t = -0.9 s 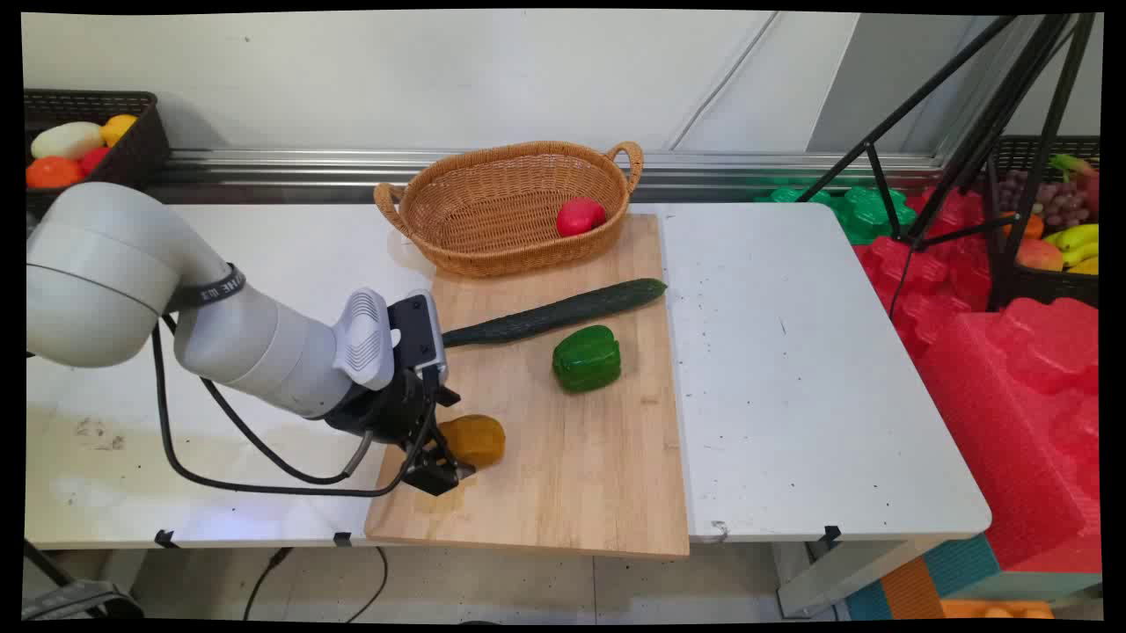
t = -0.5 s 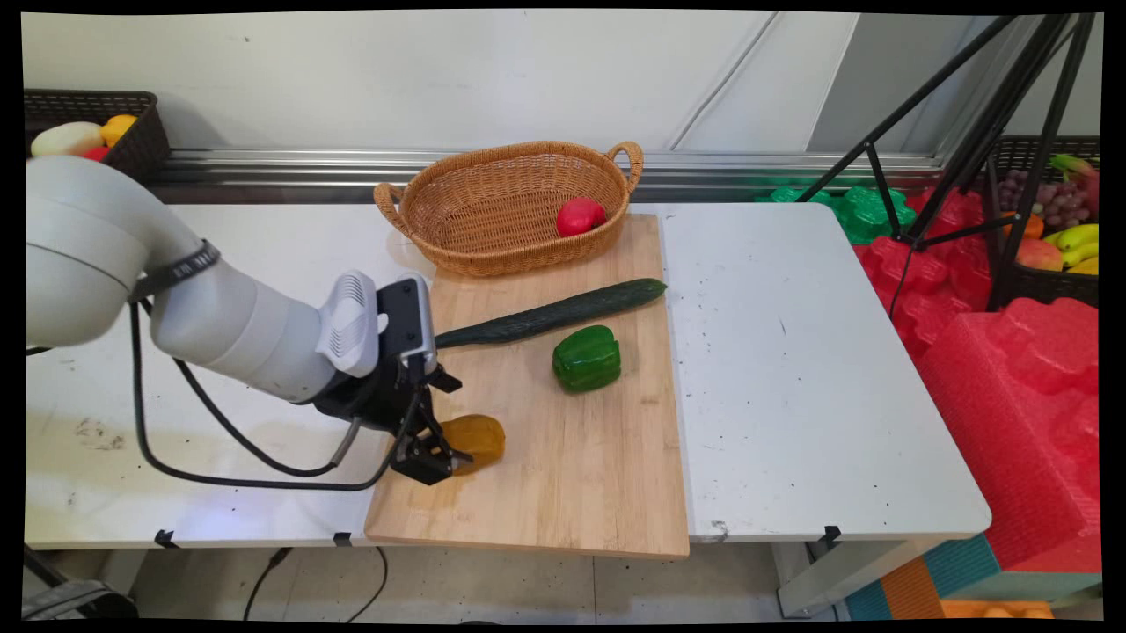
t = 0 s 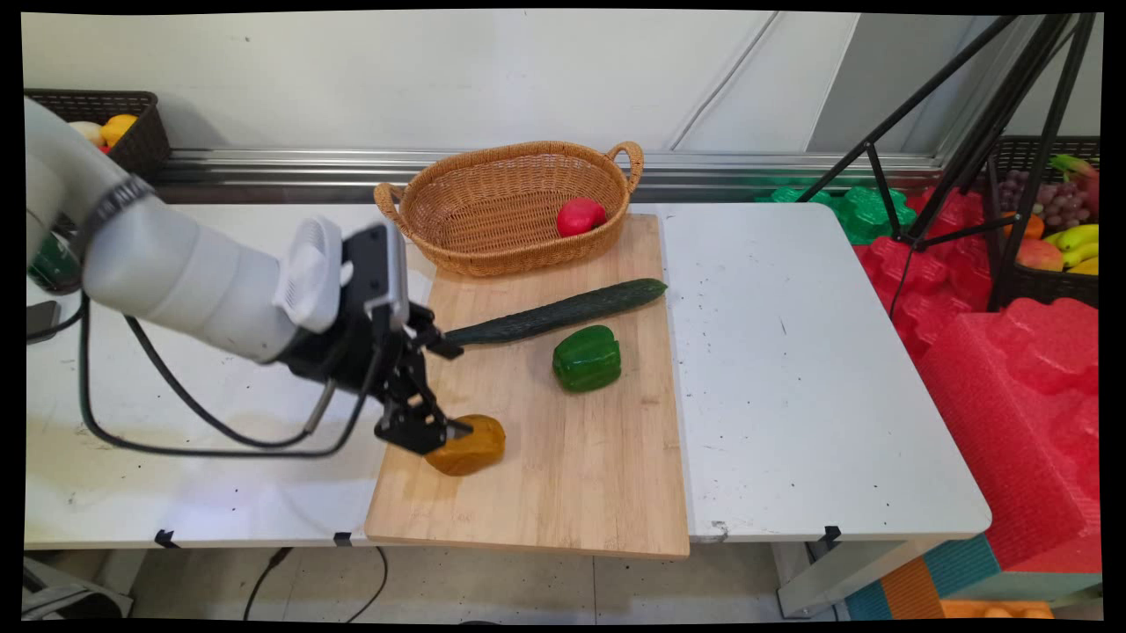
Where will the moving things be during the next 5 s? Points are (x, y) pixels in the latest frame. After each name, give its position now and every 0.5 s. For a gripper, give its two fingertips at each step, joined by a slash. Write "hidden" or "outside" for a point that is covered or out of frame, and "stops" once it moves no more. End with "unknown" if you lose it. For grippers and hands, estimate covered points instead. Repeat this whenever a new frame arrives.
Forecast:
dark green cucumber: (551, 315) (551, 315) (551, 315) (551, 315) (551, 315) (551, 312) (550, 292) (530, 228) (510, 164) (493, 136) (482, 156)
black robot gripper: (470, 431)/(461, 350) (487, 344)/(477, 274) (518, 304)/(494, 242) (534, 319)/(510, 262) (541, 339)/(521, 289) (544, 343)/(527, 304) (541, 321)/(529, 286) (522, 259)/(509, 225) (503, 198)/(489, 164) (488, 169)/(475, 135) (483, 185)/(472, 151)

